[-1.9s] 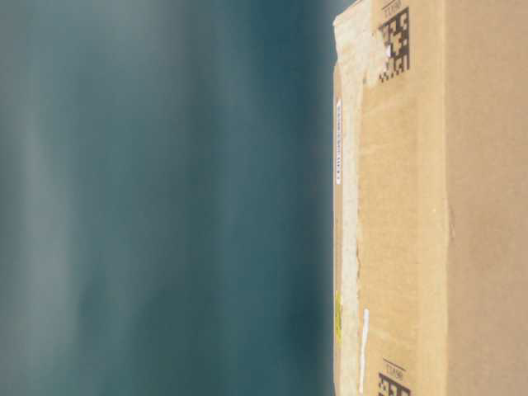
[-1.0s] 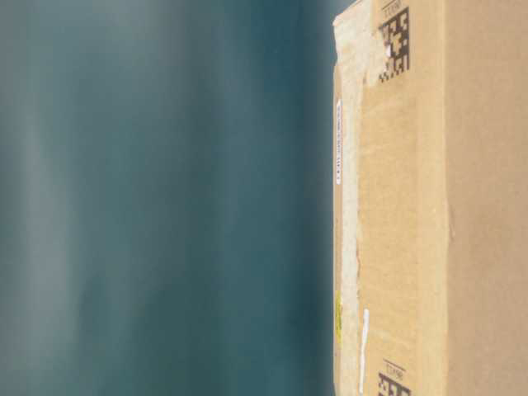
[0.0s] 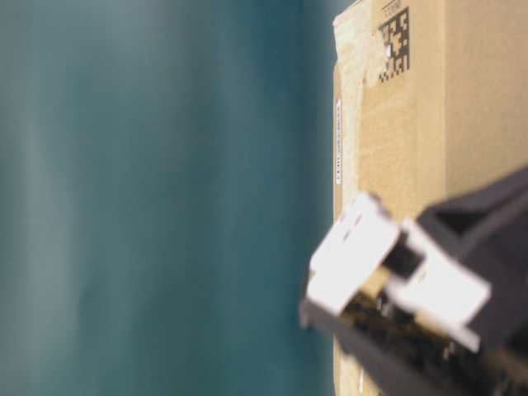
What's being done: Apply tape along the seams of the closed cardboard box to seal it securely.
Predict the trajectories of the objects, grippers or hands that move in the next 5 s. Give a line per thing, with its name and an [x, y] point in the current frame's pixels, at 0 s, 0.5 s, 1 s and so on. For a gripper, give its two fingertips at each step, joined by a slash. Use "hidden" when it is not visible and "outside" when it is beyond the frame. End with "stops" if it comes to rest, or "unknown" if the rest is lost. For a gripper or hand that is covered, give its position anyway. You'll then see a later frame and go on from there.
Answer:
brown tape strip: hidden hidden hidden [503, 8] [349, 21] [198, 78] [257, 153] [299, 195] [328, 203] [346, 218] [350, 225]
left gripper: outside outside outside [436, 38]/[446, 36] [272, 59]/[284, 56] [128, 116]/[139, 114] [193, 177]/[202, 180] [250, 213]/[257, 218] [281, 234]/[289, 240] [327, 262]/[333, 272] [349, 277]/[353, 289]
right gripper: outside outside outside outside outside outside outside outside outside [189, 45]/[179, 44] [219, 147]/[207, 146]

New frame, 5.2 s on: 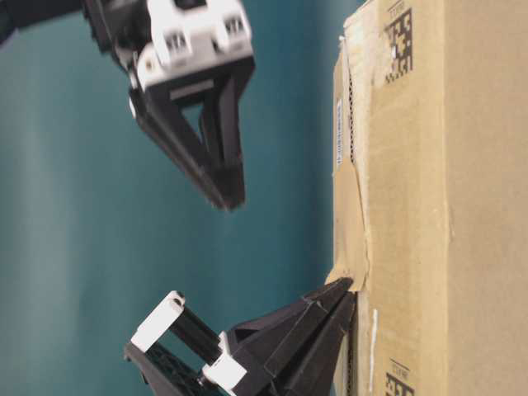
brown tape strip: [350, 226] [350, 226] [356, 230] [362, 233] [364, 238] [367, 243] [369, 247] [356, 248] [347, 248] [345, 248] [352, 250]
left gripper: [350, 279]/[354, 290] [351, 279]/[354, 290] [349, 279]/[353, 291] [347, 280]/[351, 291] [339, 278]/[357, 306] [331, 276]/[363, 320] [325, 275]/[368, 333] [269, 274]/[317, 321] [207, 268]/[239, 291] [235, 259]/[246, 265] [334, 258]/[344, 265]
right gripper: [236, 207]/[224, 206] [317, 237]/[304, 234] [339, 238]/[326, 236] [361, 240]/[348, 238] [365, 238]/[351, 237] [370, 237]/[355, 235] [373, 235]/[357, 233] [314, 199]/[301, 198] [262, 197]/[255, 197] [274, 231]/[269, 229] [328, 251]/[322, 249]

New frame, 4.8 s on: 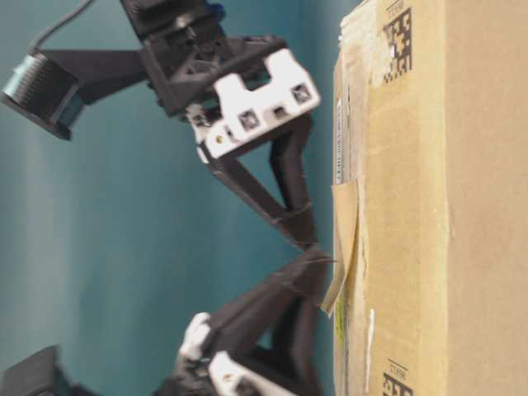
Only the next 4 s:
brown tape strip: [345, 248] [364, 252] [363, 252] [352, 252] [337, 252] [350, 252] [371, 253] [373, 253] [363, 253]
left gripper: [318, 249]/[328, 257] [359, 272]/[369, 278] [358, 303]/[369, 306] [330, 301]/[342, 306] [274, 258]/[286, 266] [318, 246]/[329, 253] [368, 268]/[379, 275] [332, 306]/[343, 312] [261, 345]/[270, 351]
right gripper: [312, 249]/[306, 247] [354, 253]/[347, 252] [361, 209]/[351, 208] [338, 190]/[329, 188] [294, 216]/[287, 215] [332, 238]/[325, 236] [374, 226]/[367, 224] [332, 187]/[325, 185] [247, 139]/[239, 138]

